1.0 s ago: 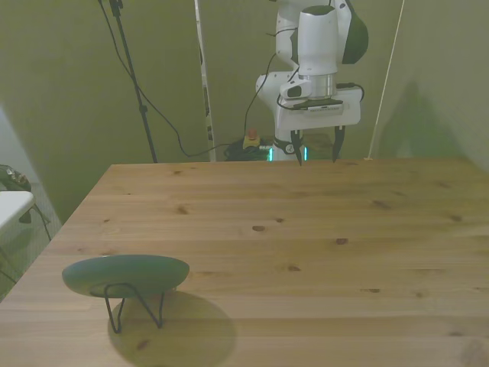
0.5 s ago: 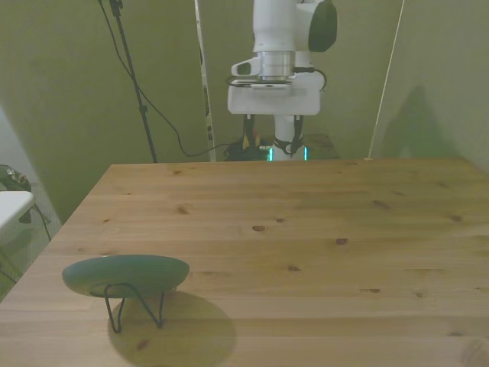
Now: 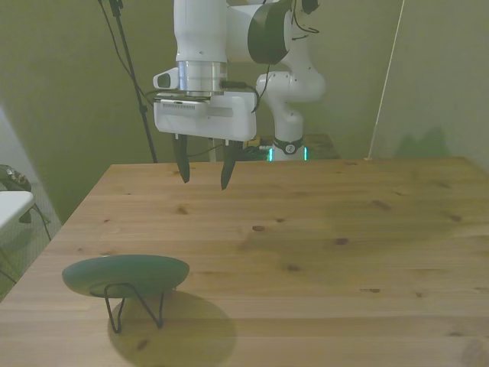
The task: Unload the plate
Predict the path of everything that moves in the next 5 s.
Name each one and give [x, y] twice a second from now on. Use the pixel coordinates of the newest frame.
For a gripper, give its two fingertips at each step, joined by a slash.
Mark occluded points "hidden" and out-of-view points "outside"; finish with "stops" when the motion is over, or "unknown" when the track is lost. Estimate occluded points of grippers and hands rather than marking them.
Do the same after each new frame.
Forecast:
green plate: [125, 276] [125, 276] [125, 276] [125, 276] [125, 276] [125, 276] [121, 277] [113, 279] [105, 281] [102, 271] [99, 253]
black wire plate stand: [134, 307] [134, 307] [134, 307] [134, 307] [134, 307] [134, 307] [131, 306] [127, 306] [122, 305] [119, 304] [118, 303]
gripper: [190, 180]/[224, 186] [184, 177]/[222, 185] [142, 206]/[181, 219] [139, 241]/[178, 259] [141, 248]/[179, 267] [133, 259]/[171, 279] [131, 258]/[168, 278] [133, 251]/[157, 260] [145, 268]/[151, 269] [146, 251]/[146, 252] [148, 227]/[148, 227]

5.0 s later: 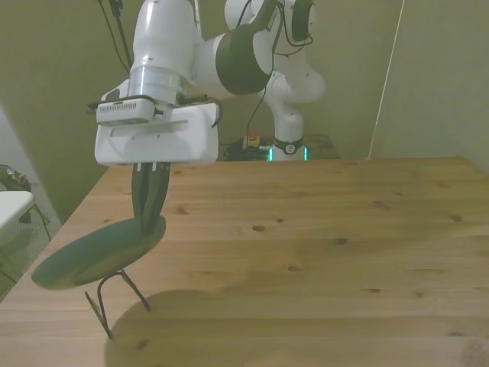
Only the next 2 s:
green plate: [99, 253] [170, 192] [222, 240] [219, 250] [217, 250]
gripper: [148, 227]/[148, 227] [231, 170]/[231, 170] [261, 235]/[261, 235] [261, 248]/[261, 248] [258, 248]/[262, 248]

